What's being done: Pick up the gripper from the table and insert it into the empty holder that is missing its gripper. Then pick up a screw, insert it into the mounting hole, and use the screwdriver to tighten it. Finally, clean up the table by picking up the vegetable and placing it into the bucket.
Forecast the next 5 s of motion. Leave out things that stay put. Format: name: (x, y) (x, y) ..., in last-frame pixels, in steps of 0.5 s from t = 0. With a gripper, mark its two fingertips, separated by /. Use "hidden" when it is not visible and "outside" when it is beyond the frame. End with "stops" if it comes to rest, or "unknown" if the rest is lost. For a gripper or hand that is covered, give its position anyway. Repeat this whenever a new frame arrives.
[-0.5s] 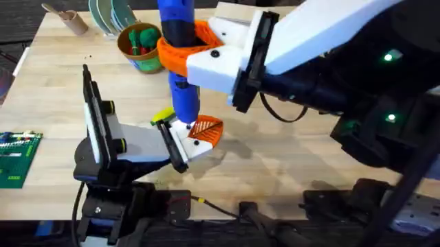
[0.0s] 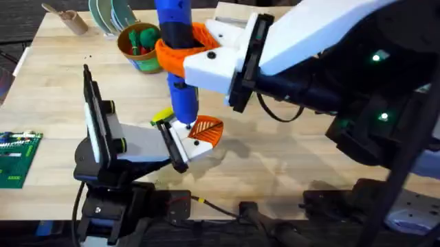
blue electric screwdriver: (179, 56) (202, 35) (225, 14) (291, 39) hidden hidden (296, 61) stops
left gripper: (222, 121)/(223, 123) (222, 121)/(223, 123) (222, 121)/(223, 123) (222, 121)/(223, 123) (222, 121)/(223, 123) (222, 121)/(223, 123) (222, 121)/(223, 123) (220, 118)/(226, 129) (200, 112)/(217, 124) (175, 104)/(206, 116) (112, 93)/(162, 97)
right gripper: (156, 45)/(170, 29) (182, 26)/(197, 16) (209, 6)/(223, 3) (284, 44)/(292, 35) (289, 63)/(292, 53) (280, 77)/(292, 45) (303, 45)/(316, 32) (326, 39)/(335, 34) (330, 39)/(338, 35) stops

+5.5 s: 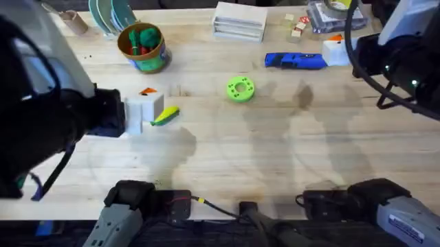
yellow toy corn: (165, 115) (165, 115) (165, 115) (165, 115) (165, 115) (166, 116) (167, 116) (164, 97) (143, 50) (125, 31) (134, 41)
left gripper: (104, 86)/(151, 89) (120, 85)/(161, 94) (134, 93)/(172, 107) (149, 100)/(184, 120) (159, 106)/(188, 127) (162, 108)/(183, 124) (165, 110)/(177, 122) (161, 92)/(170, 100) (137, 48)/(149, 51) (118, 30)/(132, 28) (120, 36)/(139, 31)

